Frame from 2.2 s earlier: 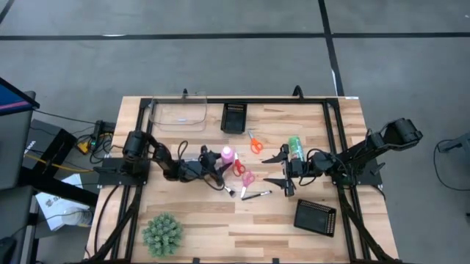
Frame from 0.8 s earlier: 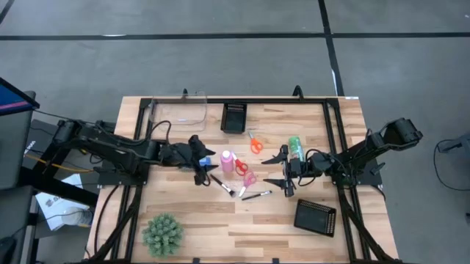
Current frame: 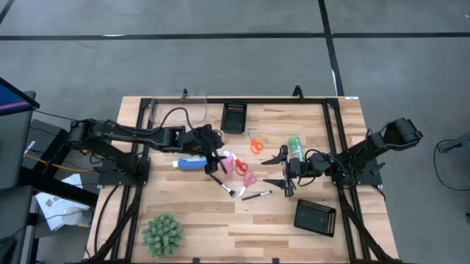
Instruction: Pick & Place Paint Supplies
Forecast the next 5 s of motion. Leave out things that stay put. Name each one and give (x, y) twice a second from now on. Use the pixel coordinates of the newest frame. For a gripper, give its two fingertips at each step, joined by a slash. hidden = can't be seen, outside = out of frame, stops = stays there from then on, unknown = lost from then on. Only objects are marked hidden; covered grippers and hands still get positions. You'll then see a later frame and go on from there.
pink paint bottle: (227, 161) (227, 161) (226, 161) (222, 159) (215, 149) (206, 126) (199, 108) (192, 100) (193, 108) (193, 116) (193, 119)
robot's left gripper: (224, 145)/(226, 157) (226, 147)/(228, 159) (227, 149)/(228, 157) (227, 150)/(227, 156) (213, 138)/(215, 143) (202, 115)/(205, 120) (197, 94)/(201, 99) (186, 88)/(190, 92) (185, 98)/(189, 101) (187, 105)/(191, 108) (188, 106)/(191, 109)

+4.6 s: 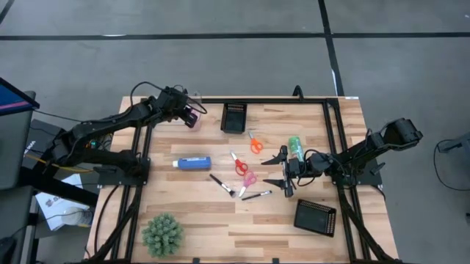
robot's left gripper: (187, 106)/(191, 108) (188, 106)/(192, 109) (188, 99)/(195, 104) (201, 104)/(204, 114) (209, 156)/(209, 166) (202, 175)/(200, 184) (195, 177)/(192, 185) (192, 180)/(188, 189) (189, 174)/(185, 182) (182, 153)/(181, 162) (186, 155)/(185, 163)
robot's right gripper: (262, 180)/(261, 165) (262, 180)/(261, 165) (263, 180)/(261, 165) (263, 178)/(262, 163) (268, 189)/(265, 173) (294, 190)/(289, 174) (301, 188)/(295, 173) (301, 191)/(296, 175) (311, 192)/(304, 177) stops

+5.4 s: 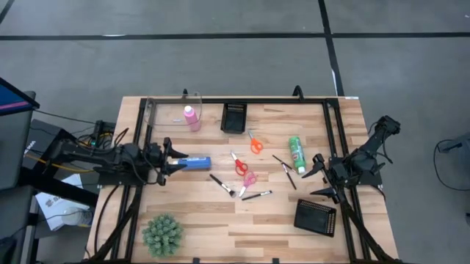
robot's right gripper: (310, 193)/(303, 178) (310, 193)/(303, 178) (310, 193)/(303, 178) (310, 193)/(303, 178) (310, 193)/(303, 178) (310, 193)/(303, 178) (310, 193)/(303, 178) (313, 188)/(305, 174) (310, 182)/(303, 169) (300, 163)/(300, 151) (288, 163)/(291, 148)

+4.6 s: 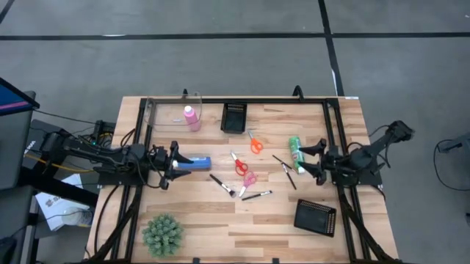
robot's left gripper: (194, 163)/(192, 172) (194, 158)/(193, 170) (194, 157)/(192, 171) (194, 157)/(192, 171) (194, 157)/(193, 170) (197, 159)/(197, 172) (203, 160)/(203, 173) (204, 158)/(203, 172) (197, 156)/(195, 170) stops
robot's right gripper: (298, 161)/(299, 149) (285, 163)/(289, 149) (261, 171)/(267, 154) (240, 182)/(244, 164) (255, 182)/(258, 162) (261, 179)/(266, 159) (260, 174)/(266, 156) (246, 174)/(250, 158) (244, 176)/(248, 160) (245, 170)/(252, 154) (245, 170)/(251, 154)

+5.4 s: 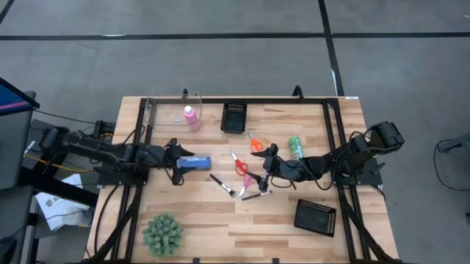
blue paint bottle: (192, 164) (192, 164) (192, 164) (192, 164) (192, 164) (205, 162) (221, 163) (227, 167) (227, 166) (225, 165) (224, 163)
robot's left gripper: (195, 155)/(197, 168) (193, 156)/(195, 168) (183, 158)/(186, 170) (183, 159)/(186, 169) (184, 162)/(185, 168) (196, 159)/(196, 166) (213, 157)/(213, 163) (221, 159)/(220, 166) (218, 158)/(217, 165) (211, 156)/(211, 163) (215, 157)/(215, 164)
robot's right gripper: (245, 172)/(251, 155) (246, 173)/(251, 156) (246, 174)/(251, 157) (246, 175)/(251, 157) (246, 177)/(250, 159) (244, 168)/(247, 158) (246, 161)/(246, 161) (242, 162)/(242, 162) (235, 162)/(235, 162) stops

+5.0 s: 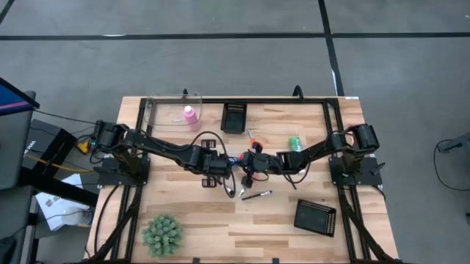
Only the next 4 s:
blue paint bottle: (224, 163) (222, 164) (220, 161) (220, 161) (221, 162) (221, 162) (218, 161) (200, 154) (182, 147)
red scissors: (241, 161) (234, 145) (233, 144) (234, 146) stops
robot's left gripper: (215, 157)/(215, 164) (219, 159)/(219, 166) (212, 156)/(213, 163) (200, 159)/(203, 170) (203, 162)/(206, 174) (205, 164)/(208, 175) (204, 166)/(205, 170) (187, 159)/(188, 164) (163, 148)/(166, 153)
robot's right gripper: (235, 163)/(235, 163) (234, 165)/(234, 165) (234, 170)/(234, 170) (232, 181)/(233, 176) (240, 184)/(242, 170) (240, 184)/(242, 170) (241, 184)/(243, 170) (241, 184)/(243, 170) (244, 187)/(245, 173)

